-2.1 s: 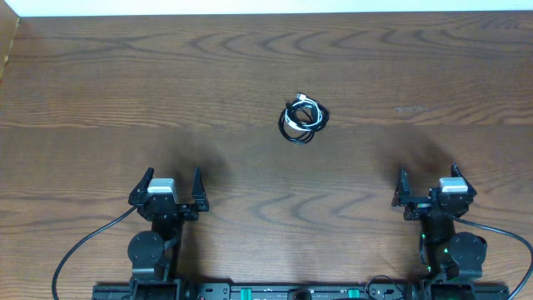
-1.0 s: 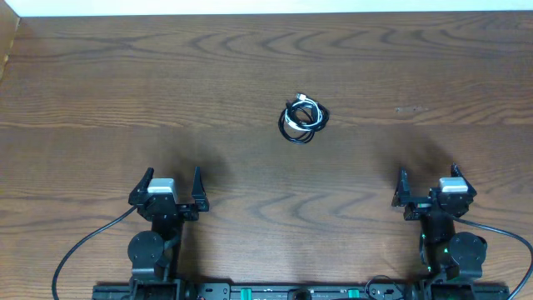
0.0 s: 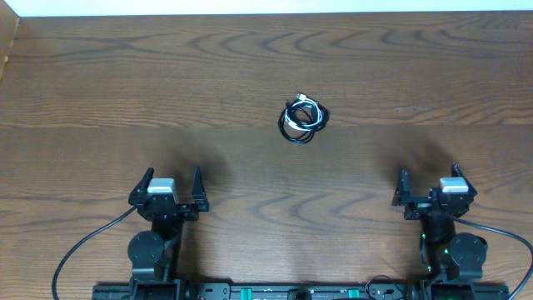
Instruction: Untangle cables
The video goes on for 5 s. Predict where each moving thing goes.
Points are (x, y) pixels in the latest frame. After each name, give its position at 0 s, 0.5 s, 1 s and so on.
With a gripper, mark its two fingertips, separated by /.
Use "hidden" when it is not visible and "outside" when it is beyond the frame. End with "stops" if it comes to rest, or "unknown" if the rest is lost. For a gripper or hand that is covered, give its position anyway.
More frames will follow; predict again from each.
white cable: (304, 114) (304, 114) (304, 114) (304, 114) (304, 114) (304, 114) (304, 114) (304, 114) (300, 117) (302, 122) (309, 127)
thin black cable: (307, 118) (307, 118) (307, 118) (307, 118) (307, 118) (307, 118) (307, 118) (307, 118) (303, 121) (304, 113) (308, 100)
robot's left gripper: (154, 170)/(197, 169) (154, 170)/(197, 169) (153, 170)/(197, 169) (161, 157)/(208, 168) (188, 139)/(229, 146) (214, 124)/(245, 120) (224, 139)/(252, 124) (237, 142)/(267, 131) stops
robot's right gripper: (402, 166)/(451, 165) (389, 187)/(433, 157) (399, 194)/(455, 160) (370, 164)/(409, 131) (364, 159)/(401, 154) (344, 110)/(375, 112) (327, 112)/(343, 119) (320, 114)/(330, 121) (322, 116)/(322, 116) (305, 99)/(305, 99) (315, 57)/(315, 57)

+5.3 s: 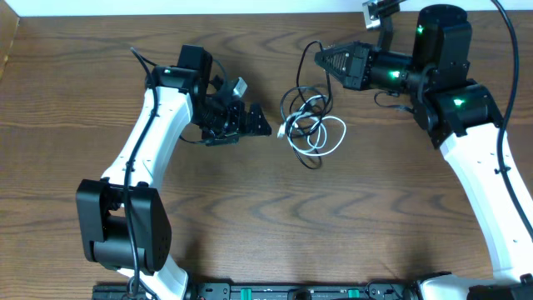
white cable: (312, 130) (315, 100) (316, 111) (324, 137) (321, 96) (316, 116) (311, 136) stops
thick black cable: (304, 125) (307, 105) (315, 121) (321, 135) (310, 98) (304, 118) (298, 137) stops
thin black cable: (311, 93) (308, 62) (316, 61) (327, 88) (318, 48) (314, 73) (311, 97) stops
robot's left gripper: (239, 140)/(271, 132) (251, 143)/(284, 140) (250, 140)/(283, 138) (250, 141)/(283, 137) (250, 141)/(283, 137) (255, 143)/(284, 128) (242, 146)/(273, 127) (256, 142)/(289, 125) (264, 137)/(284, 126) (269, 138)/(283, 130) (275, 144)/(289, 136)
robot's right gripper: (316, 56)/(316, 56) (318, 16)/(318, 16) outside (328, 27)/(328, 27) (319, 31)/(319, 31) (320, 50)/(320, 50) (309, 58)/(309, 58) (309, 58)/(309, 58) (309, 62)/(309, 62) stops

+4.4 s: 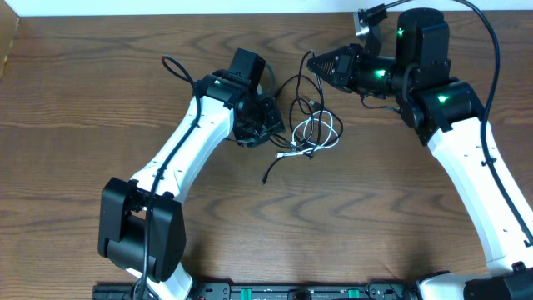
white cable: (311, 137) (311, 137) (310, 139) (297, 145) (284, 152) (270, 176) (260, 188) (253, 186) (248, 184) (250, 178) (250, 176)
thick black cable: (298, 138) (298, 139) (297, 140) (275, 143) (254, 146) (239, 154) (234, 152) (229, 146) (218, 145) (231, 134) (239, 130)
thin black cable: (311, 99) (311, 100) (311, 101) (321, 113) (330, 125) (366, 110) (388, 106) (374, 127) (352, 147) (346, 143) (343, 142)
robot's left gripper: (268, 138)/(283, 129) (273, 142)/(286, 134) (283, 141)/(285, 140) (279, 133)/(280, 132) (195, 145)/(196, 144) (147, 152)/(148, 151) (160, 140)/(161, 139) (191, 89)/(192, 89) (116, 122)/(117, 121) (186, 66)/(187, 66) (219, 79)/(220, 79)
robot's right gripper: (309, 63)/(309, 63) (309, 64)/(309, 64) (309, 65)/(309, 65) (329, 91)/(329, 91) (395, 118)/(395, 118) (494, 73)/(494, 73) (515, 54)/(515, 54) (473, 78)/(473, 78) (514, 106)/(514, 106) (370, 92)/(406, 99) (284, 117)/(318, 102)

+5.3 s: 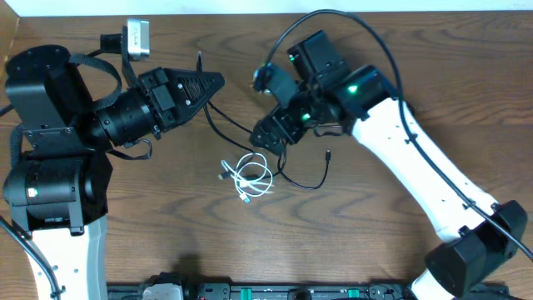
thick black cable: (242, 132) (239, 127) (239, 106) (267, 104) (302, 106) (315, 107) (273, 122) (254, 152) (253, 150) stops
robot's left gripper: (220, 79)/(221, 79) (217, 83)/(218, 82) (178, 120)/(184, 112) (178, 135)/(197, 117) (186, 135)/(206, 118) (196, 129)/(211, 104) (218, 135)/(228, 89) (237, 135)/(242, 93) (239, 129)/(242, 99) (238, 121)/(240, 99) (235, 114)/(236, 100)
robot's right gripper: (254, 139)/(280, 110) (257, 129)/(257, 129) (280, 100)/(280, 100) (307, 41)/(307, 41) (333, 17)/(333, 17) (290, 92)/(290, 92) (287, 175)/(287, 175) (270, 178)/(270, 178) (267, 166)/(267, 166) stops

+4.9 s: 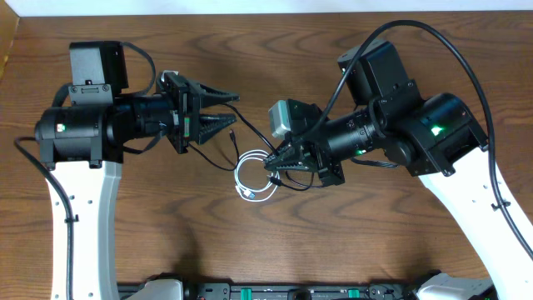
thick black cable: (250, 148) (250, 149) (249, 149) (249, 149) (249, 149) (248, 149) (248, 149) (246, 144) (237, 120) (228, 96) (212, 78)
robot's left gripper: (234, 116)/(236, 98) (235, 111)/(235, 102) (235, 111)/(235, 103) (234, 115)/(236, 98) (235, 111)/(235, 102) (235, 112)/(235, 101) (228, 109)/(228, 99) (231, 110)/(231, 101) (229, 106)/(229, 104) (220, 26)/(219, 24) outside
robot's right gripper: (267, 165)/(267, 165) (267, 165)/(267, 165) (267, 165)/(267, 165) (268, 164)/(268, 164) (268, 163)/(268, 163) (268, 163)/(268, 163) (268, 163)/(268, 163) (268, 162)/(268, 162) (268, 170)/(267, 152) (278, 163)/(290, 117) (284, 158)/(300, 116)

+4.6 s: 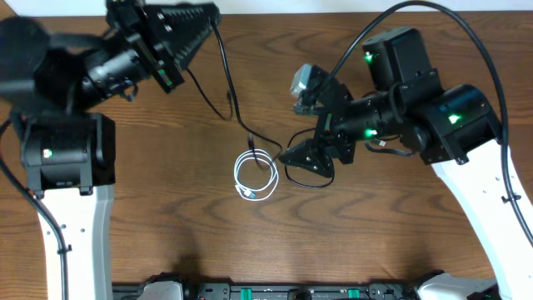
thick black cable: (227, 92) (209, 74) (194, 45) (210, 29) (245, 48) (182, 62) (111, 77) (102, 77) (102, 77) (103, 75) (99, 64)
robot's left gripper: (214, 8)/(214, 6) outside outside outside outside outside (34, 52)/(75, 41) (122, 77)/(155, 69) (157, 87)/(191, 79) (159, 100)/(181, 85) (162, 53)/(163, 52)
robot's right gripper: (281, 157)/(296, 113) (286, 160)/(304, 119) (316, 142)/(346, 114) (321, 144)/(352, 116) (352, 129)/(389, 111) (358, 132)/(396, 116) (358, 132)/(396, 116) (358, 131)/(396, 116) (358, 131)/(396, 116) (357, 134)/(395, 119) (353, 137)/(389, 124)

